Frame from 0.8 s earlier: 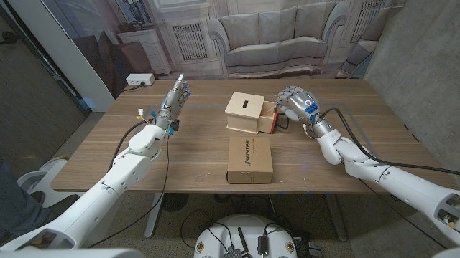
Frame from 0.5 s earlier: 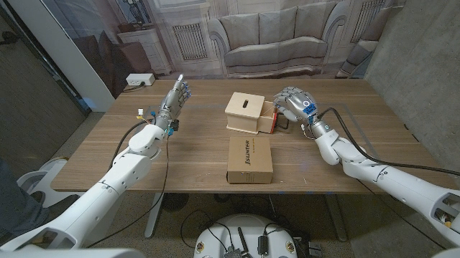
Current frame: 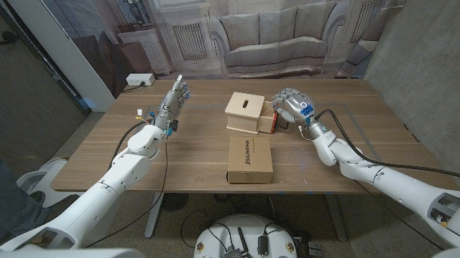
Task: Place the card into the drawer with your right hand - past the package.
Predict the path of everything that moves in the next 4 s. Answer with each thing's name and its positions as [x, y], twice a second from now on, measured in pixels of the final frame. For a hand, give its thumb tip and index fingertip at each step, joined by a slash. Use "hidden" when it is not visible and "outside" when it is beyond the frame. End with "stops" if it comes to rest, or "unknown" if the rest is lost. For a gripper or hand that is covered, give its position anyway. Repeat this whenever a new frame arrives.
right robot hand: [275, 107]/[272, 103] [275, 108]/[272, 104] [273, 108]/[270, 103] [271, 108]/[269, 101] [271, 108]/[269, 100] [271, 105]/[269, 95] [269, 102]/[267, 92] [270, 99]/[268, 89] [271, 95]/[270, 85]

